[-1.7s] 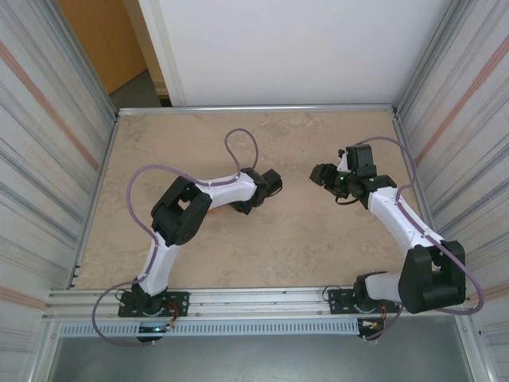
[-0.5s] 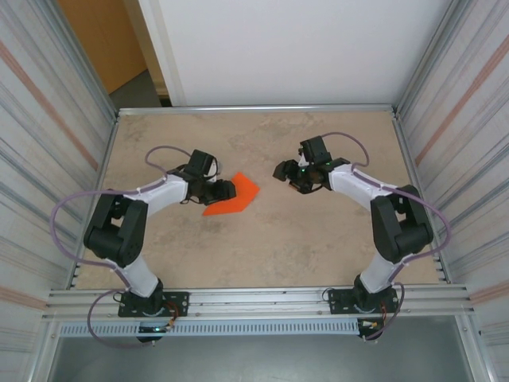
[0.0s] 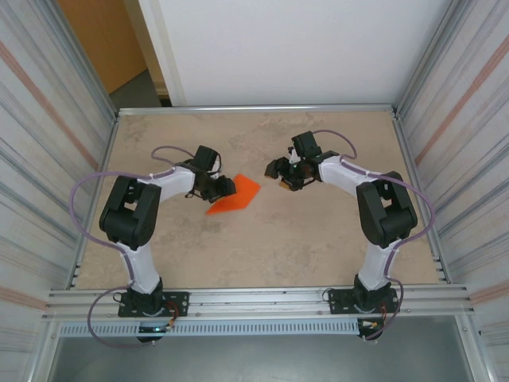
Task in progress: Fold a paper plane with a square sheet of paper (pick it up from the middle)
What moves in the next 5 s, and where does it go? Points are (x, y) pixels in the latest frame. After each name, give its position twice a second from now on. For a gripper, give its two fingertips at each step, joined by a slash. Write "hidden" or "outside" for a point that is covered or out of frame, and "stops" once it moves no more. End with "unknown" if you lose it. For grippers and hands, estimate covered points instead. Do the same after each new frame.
orange folded paper: (235, 196) (238, 195) (239, 196) (239, 198) (239, 198) (239, 198) (239, 197) (254, 193) (264, 191) stops
robot's left gripper: (225, 197)/(234, 193) (230, 199)/(236, 194) (230, 201)/(233, 198) (230, 200)/(232, 197) (228, 208)/(230, 206) (229, 207)/(230, 205) (228, 207)/(231, 203) (236, 201)/(248, 197) (252, 202)/(264, 210) (258, 199)/(266, 208) (259, 202)/(263, 208)
robot's right gripper: (267, 175)/(279, 183) (252, 196)/(264, 204) (251, 198)/(257, 202) (251, 200)/(256, 204) (249, 198)/(256, 204) (248, 202)/(253, 205) (247, 202)/(247, 202) (263, 198)/(263, 198) (270, 197)/(270, 197) stops

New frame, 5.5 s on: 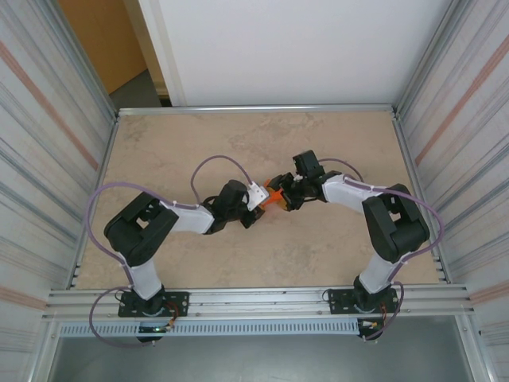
robot's left gripper: (260, 206)/(263, 209) (262, 209)/(265, 212) (257, 205)/(259, 206) (256, 208)/(258, 209) (257, 208)/(259, 209) (257, 209)/(258, 210) (257, 210)/(260, 210) (256, 208)/(260, 208) (251, 207)/(254, 207) (249, 212)/(253, 212) (248, 215)/(251, 215)
robot's right gripper: (269, 190)/(278, 201) (278, 188)/(287, 199) (283, 191)/(295, 202) (277, 198)/(289, 205) (271, 198)/(283, 204) (266, 198)/(278, 203) stops

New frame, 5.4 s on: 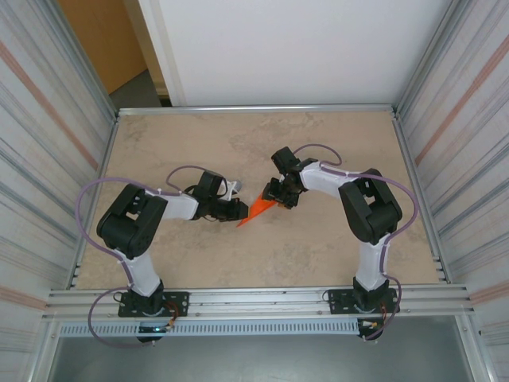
robot's right gripper: (266, 200)/(278, 205) (269, 198)/(281, 203) (256, 198)/(261, 200) (255, 200)/(258, 201) (257, 200)/(260, 202) stops

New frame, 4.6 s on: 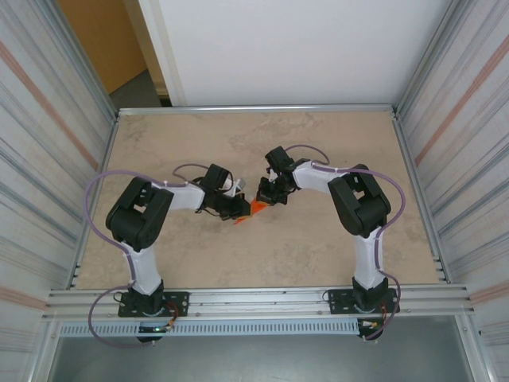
robot's left gripper: (251, 215)/(252, 215) (242, 221)/(242, 221) (232, 228)/(232, 228) (253, 210)/(253, 210) (251, 213)/(251, 213) (251, 213)/(251, 213) (251, 214)/(251, 214) (251, 214)/(251, 214) (251, 213)/(253, 212) (218, 197)/(234, 193) (204, 196)/(227, 193)
robot's right gripper: (259, 202)/(260, 202) (259, 202)/(260, 203) (259, 202)/(260, 203) (259, 202)/(259, 202) (261, 201)/(262, 201) (258, 204)/(258, 204) (261, 204)/(261, 204) (289, 190)/(289, 190) (274, 190)/(275, 190) (268, 195)/(281, 201) (254, 196)/(271, 204)

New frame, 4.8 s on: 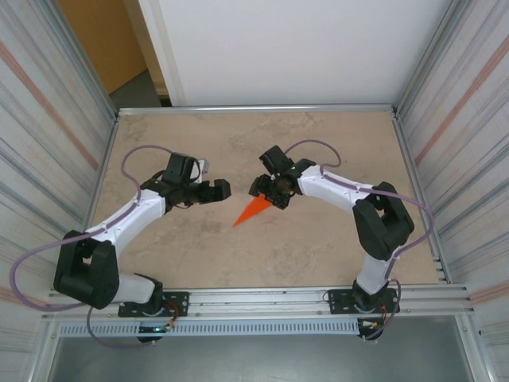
orange folded paper: (259, 203) (259, 203) (259, 203) (259, 204) (249, 198) (247, 197) (258, 203) stops
robot's left gripper: (206, 196)/(228, 192) (203, 200)/(226, 197) (206, 202)/(228, 198) (207, 202)/(229, 198) (199, 201)/(216, 190) (214, 201)/(228, 191) (237, 201)/(248, 195) (249, 201)/(254, 199) (244, 195)/(244, 195) (239, 199)/(240, 199) (236, 198)/(241, 196)
robot's right gripper: (255, 194)/(271, 202) (258, 199)/(272, 205) (265, 204)/(274, 209) (268, 206)/(269, 207) (253, 185)/(253, 185) (257, 193)/(257, 193) (268, 200)/(268, 200) (269, 201)/(269, 201) (272, 195)/(272, 195) stops

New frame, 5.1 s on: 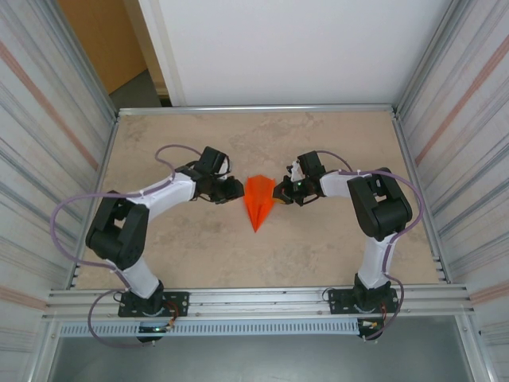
orange folded paper: (258, 199) (259, 199) (259, 200) (259, 200) (259, 201) (259, 201) (254, 191) (250, 169) (249, 167) (247, 165) (247, 163)
robot's left gripper: (238, 197)/(243, 195) (248, 205)/(253, 204) (252, 210)/(259, 208) (255, 212)/(266, 211) (256, 213)/(264, 214) (256, 214)/(260, 214) (250, 201)/(251, 201) (247, 183)/(249, 183) (244, 181)/(250, 182) (240, 179)/(250, 179) (237, 175)/(248, 175)
robot's right gripper: (271, 197)/(271, 197) (271, 197)/(271, 197) (271, 198)/(271, 198) (271, 199)/(271, 199) (270, 199)/(270, 199) (268, 198)/(271, 201) (288, 180)/(297, 186) (295, 182)/(310, 190) (297, 182)/(315, 190) stops

